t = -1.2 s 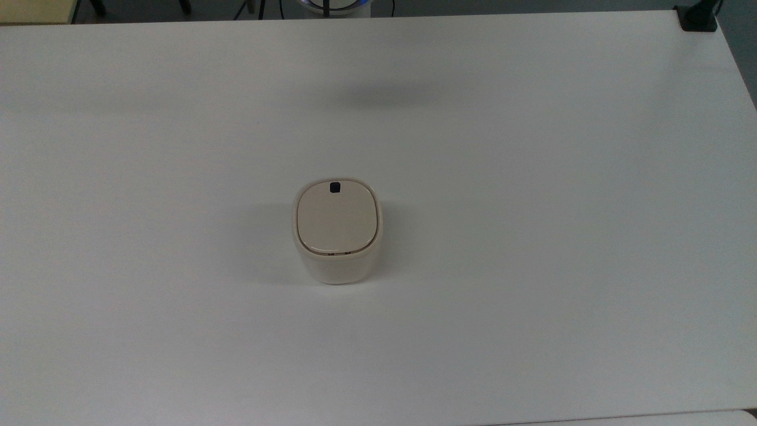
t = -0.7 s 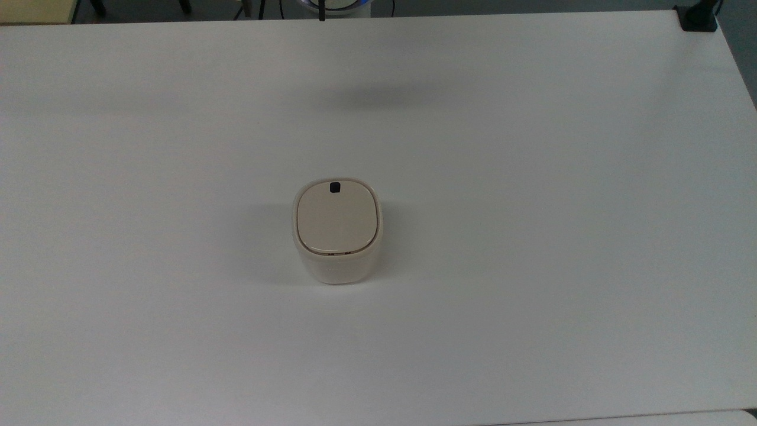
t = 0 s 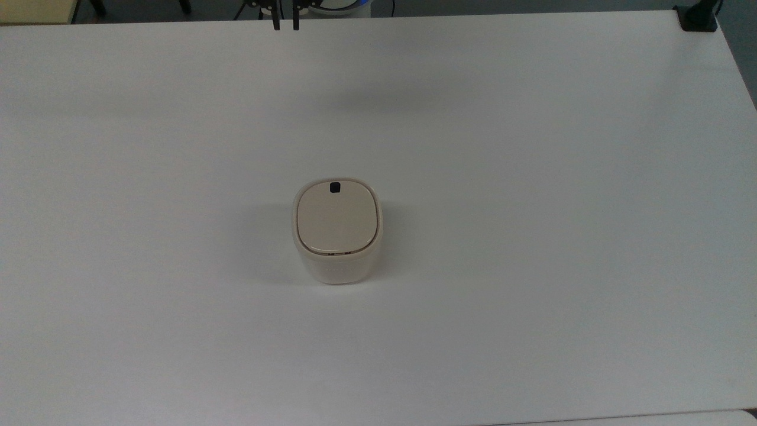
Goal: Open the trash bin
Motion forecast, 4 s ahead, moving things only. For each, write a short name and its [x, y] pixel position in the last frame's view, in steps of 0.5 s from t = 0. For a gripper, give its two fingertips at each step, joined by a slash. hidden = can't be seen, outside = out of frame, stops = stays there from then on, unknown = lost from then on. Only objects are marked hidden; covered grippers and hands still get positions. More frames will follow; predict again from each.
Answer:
gripper: [279, 29]/[299, 29] [301, 82]/[302, 82] [338, 162]/[338, 162] [342, 191]/[343, 191] [342, 196]/[343, 196] [333, 158]/[334, 158] [295, 65]/[297, 65] [274, 39]/[280, 39] [248, 35]/[301, 35]

